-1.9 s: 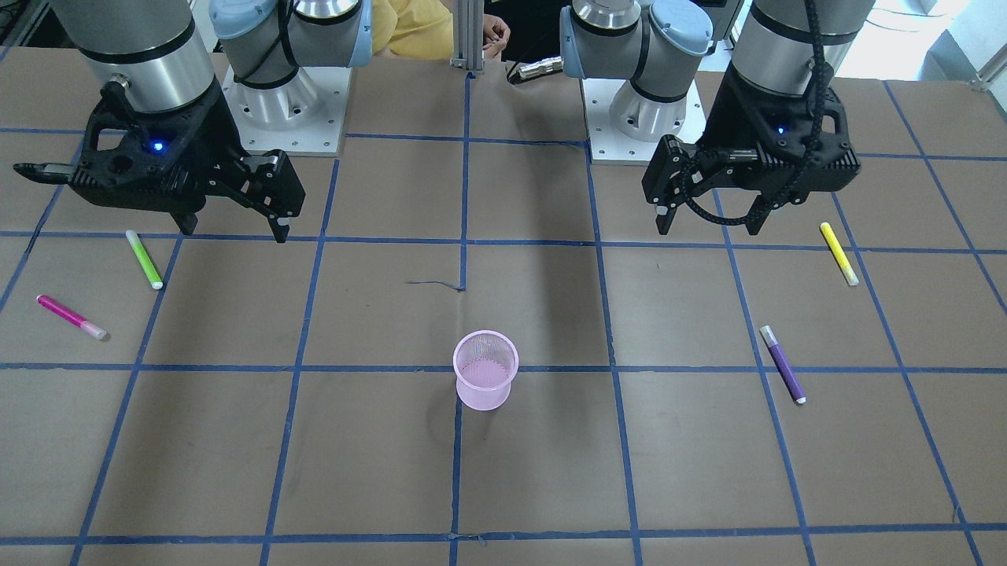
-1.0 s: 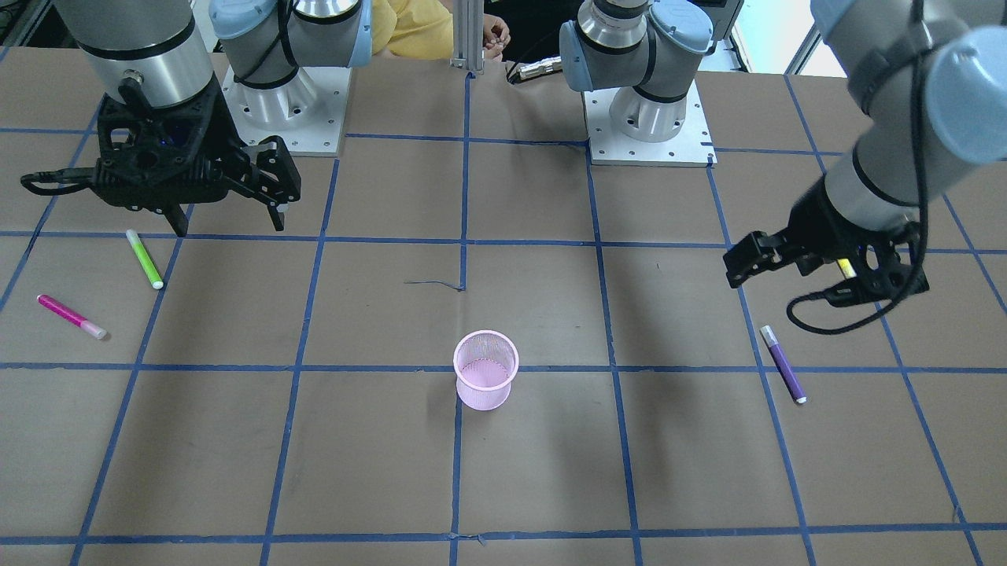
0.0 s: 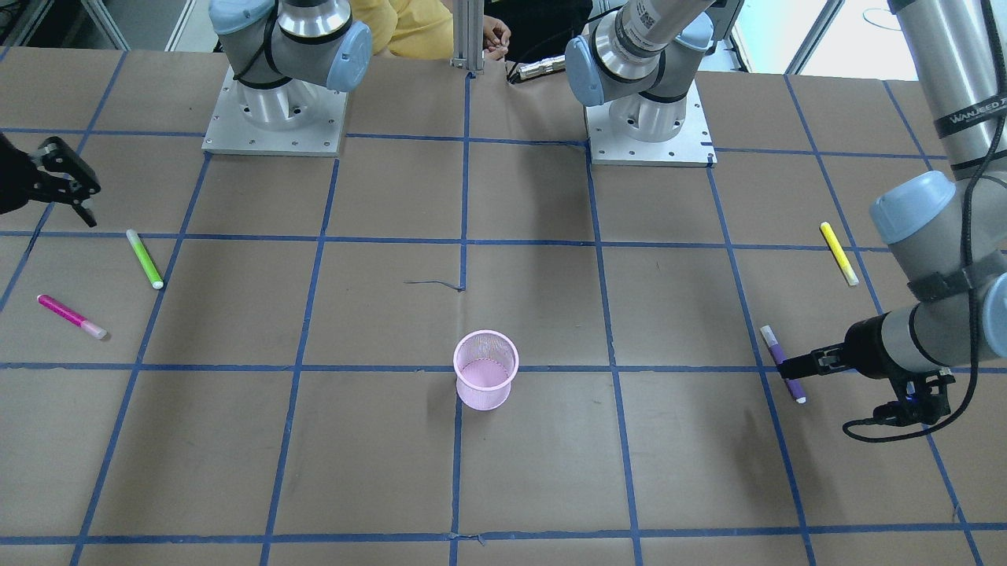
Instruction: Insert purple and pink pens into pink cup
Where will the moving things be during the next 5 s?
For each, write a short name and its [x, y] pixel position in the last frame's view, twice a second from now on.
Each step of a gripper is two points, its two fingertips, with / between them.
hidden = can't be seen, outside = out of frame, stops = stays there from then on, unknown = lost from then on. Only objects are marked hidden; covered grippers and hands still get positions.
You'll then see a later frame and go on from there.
purple pen: [782, 365] [782, 365] [782, 365] [782, 365] [782, 365] [788, 363] [795, 360] [800, 357] [796, 349] [792, 342] [785, 337]
robot's left gripper: [828, 361]/[780, 373] [817, 370]/[771, 378] [816, 378]/[776, 384] [799, 382]/[782, 385] [796, 385]/[780, 388] [794, 384]/[785, 386] [811, 385]/[801, 387] [811, 381]/[801, 383] [805, 372]/[795, 374] [799, 367]/[788, 369] [798, 360]/[787, 362]
robot's right gripper: [90, 222]/[1, 254] [29, 213]/outside [17, 256]/outside [37, 286]/outside [67, 287]/[31, 326] [69, 291]/[39, 324] [69, 293]/[43, 323] [71, 295]/[48, 322] [67, 305]/[60, 313] [52, 303]/[45, 311] [23, 294]/[14, 303]

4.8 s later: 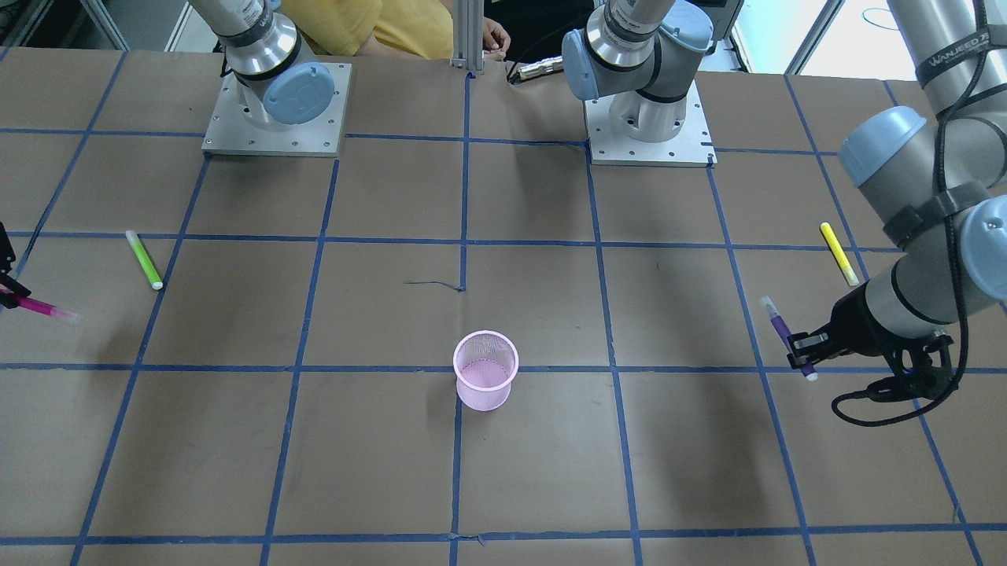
pink pen: [44, 308] [147, 299] [251, 290] [323, 302] [387, 320] [450, 338] [471, 349] [477, 357] stops
purple pen: [788, 338] [779, 334] [770, 331] [767, 330] [765, 329] [763, 329] [745, 336] [722, 346] [681, 354] [597, 356] [514, 346]
robot's left gripper: [800, 362]/[789, 364] [791, 357]/[780, 358] [780, 354]/[768, 356] [775, 352]/[764, 353] [776, 351]/[765, 352] [775, 352]/[763, 353] [771, 353]/[759, 354] [765, 355]/[753, 355] [684, 385]/[671, 384] [574, 388]/[561, 385] [508, 373]/[495, 369]
robot's right gripper: [26, 297]/[18, 305] [51, 282]/[42, 291] [211, 267]/[204, 277] [341, 291]/[337, 299] [425, 316]/[423, 324] [452, 329]/[451, 337] [458, 333]/[457, 345] [454, 324]/[451, 352] [361, 313]/[340, 343] [271, 279]/[229, 305] [278, 242]/[227, 256]

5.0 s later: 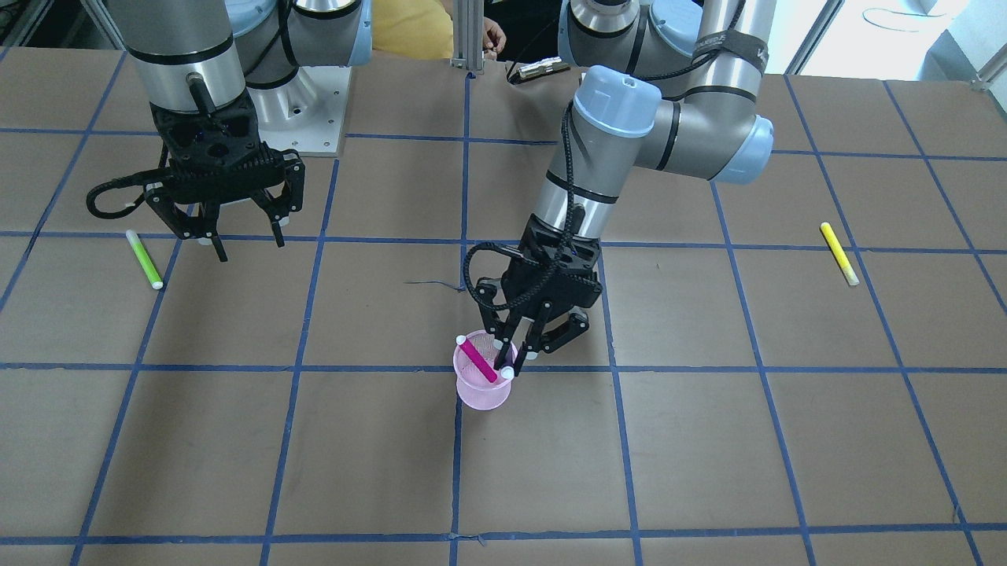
purple pen: [514, 346] [507, 351] [500, 356] [499, 357] [500, 357] [495, 365] [490, 374] stops
robot's left gripper: [513, 375]/[500, 371] [484, 370]/[471, 365] [490, 384]/[478, 380] [492, 387]/[480, 383] [494, 383]/[481, 378] [512, 385]/[465, 369] [574, 391]/[506, 375] [667, 309]/[596, 301] [716, 235]/[639, 231] [741, 217]/[662, 217] [737, 220]/[659, 216]
robot's right gripper: [277, 245]/[226, 259] [291, 207]/[240, 212] [304, 198]/[249, 198] [312, 204]/[233, 202] [312, 204]/[233, 203] [311, 204]/[230, 204] stops

